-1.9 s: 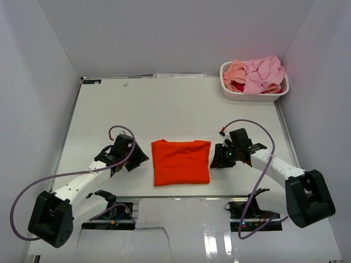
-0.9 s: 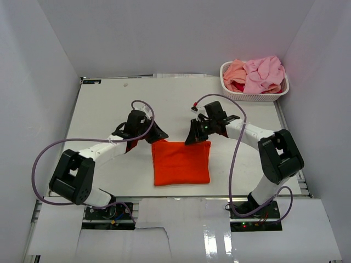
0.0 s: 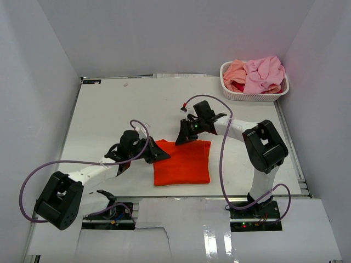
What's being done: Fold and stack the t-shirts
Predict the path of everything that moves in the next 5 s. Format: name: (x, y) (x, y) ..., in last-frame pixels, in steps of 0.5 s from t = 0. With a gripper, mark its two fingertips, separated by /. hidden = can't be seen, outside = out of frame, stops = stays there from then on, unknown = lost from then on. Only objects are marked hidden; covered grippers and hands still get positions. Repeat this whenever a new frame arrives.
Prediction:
robot's left gripper: (170, 156)/(170, 156) (175, 171)/(175, 171) (177, 177)/(177, 177) stops
robot's right gripper: (175, 144)/(175, 144) (170, 145)/(170, 145) (169, 148)/(169, 148) (178, 152)/(178, 152) (190, 145)/(190, 145) (194, 135)/(194, 135) (194, 153)/(194, 153) (190, 154)/(190, 154) (185, 148)/(185, 148) (181, 131)/(181, 131) (194, 149)/(194, 149)

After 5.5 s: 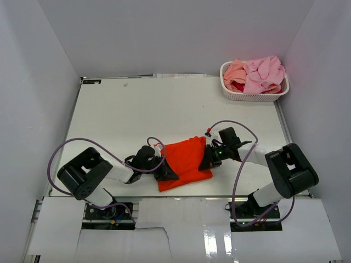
robot's left gripper: (178, 177)/(178, 177) (175, 175)/(175, 175) (177, 148)/(177, 148) (175, 156)/(175, 156) (174, 151)/(174, 151) (163, 145)/(163, 145) (153, 141)/(153, 141) (145, 155)/(154, 149) (146, 158)/(154, 152) (148, 162)/(156, 157) (153, 160)/(160, 156)
robot's right gripper: (198, 169)/(198, 169) (200, 176)/(200, 176) (199, 176)/(199, 176) (199, 176)/(199, 176) (198, 176)/(198, 176) (198, 176)/(198, 176) (198, 175)/(198, 175) (195, 170)/(199, 169) (188, 156)/(197, 154) (190, 155)/(199, 154) (191, 155)/(200, 153)

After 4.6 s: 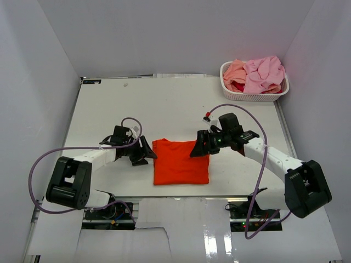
folded orange t-shirt: (181, 162) (181, 162) (181, 161) (180, 160) (173, 152) (160, 137) (146, 118) (136, 101) (121, 96) (106, 92) (102, 92)
robot's left gripper: (148, 162)/(156, 157) (153, 160)/(160, 157) (155, 160)/(157, 158) (157, 158)/(157, 158) (153, 145)/(153, 145) (139, 129)/(139, 129) (127, 110)/(127, 110) (118, 95)/(118, 95) (96, 93)/(96, 93) (83, 95)/(83, 95) (80, 94)/(80, 94)
robot's right gripper: (190, 155)/(199, 154) (191, 155)/(200, 153) (192, 156)/(201, 154) (194, 156)/(202, 155) (196, 156)/(204, 154) (196, 157)/(204, 155) (196, 157)/(203, 155) (197, 161)/(204, 159) (196, 163)/(204, 161) (197, 164)/(204, 162) (197, 166)/(205, 164)

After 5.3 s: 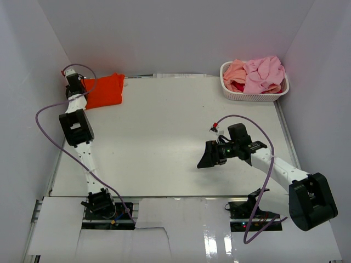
robot's left gripper: (79, 93)/(79, 93) (77, 92)/(77, 92) (78, 90)/(78, 90) (77, 90)/(80, 89) (77, 90)/(80, 89) (70, 84)/(78, 81) (77, 90)/(91, 82) (106, 107)/(121, 100) (114, 129)/(129, 123) (117, 136)/(132, 131) (117, 136)/(132, 132)
robot's right gripper: (197, 166)/(205, 164) (198, 168)/(205, 167) (197, 170)/(204, 169) (196, 171)/(204, 170) (196, 171)/(203, 169) (196, 172)/(203, 171) (195, 169)/(202, 167) (195, 166)/(202, 163) (195, 160)/(205, 157) (201, 145)/(213, 138) (204, 139)/(217, 131)

